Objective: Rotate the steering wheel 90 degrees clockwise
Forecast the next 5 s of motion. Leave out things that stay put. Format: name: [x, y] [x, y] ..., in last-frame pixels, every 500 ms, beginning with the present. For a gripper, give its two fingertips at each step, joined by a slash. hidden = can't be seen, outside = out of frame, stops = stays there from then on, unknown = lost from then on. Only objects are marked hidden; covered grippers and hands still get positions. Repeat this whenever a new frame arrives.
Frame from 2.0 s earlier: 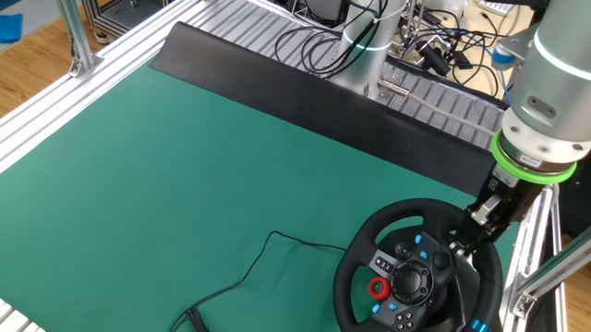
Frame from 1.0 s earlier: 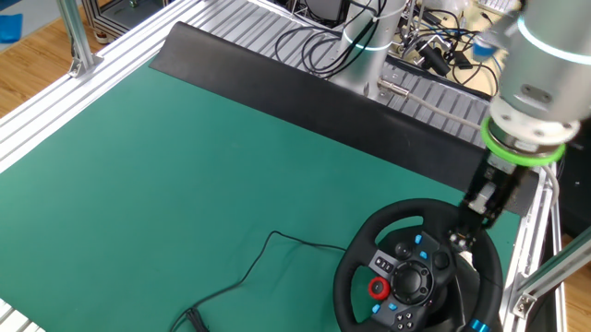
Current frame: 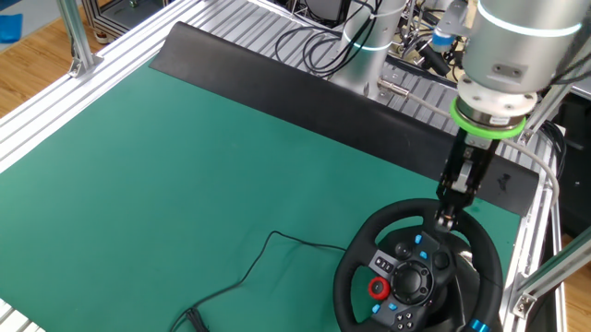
gripper: [447, 228]/[458, 194] [443, 222]/[456, 197] [446, 214]/[455, 204] [454, 216]/[464, 206] [465, 217]/[476, 207] [477, 223]/[489, 213] [488, 234]/[501, 225] [494, 241]/[507, 233] [498, 241]/[507, 234] [493, 243]/[511, 224] [485, 254]/[519, 221]

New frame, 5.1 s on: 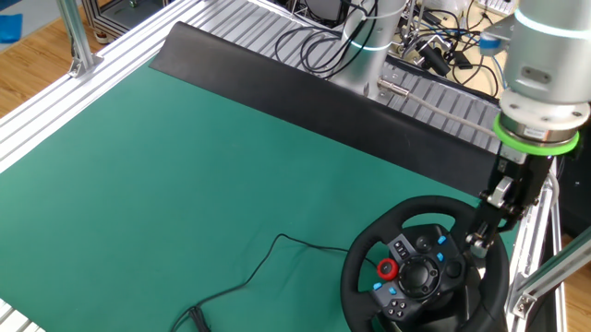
black gaming steering wheel: [425, 277] [425, 277] [428, 279] [430, 282] [431, 287] stops
gripper: [485, 250]/[520, 216] [484, 254]/[515, 223] [486, 255]/[507, 236] [488, 254]/[506, 242] [489, 261]/[507, 252] [491, 266]/[508, 256] [493, 268]/[519, 242] [495, 260]/[520, 215] [490, 245]/[498, 195] [474, 226]/[467, 185] [453, 212]/[434, 173]

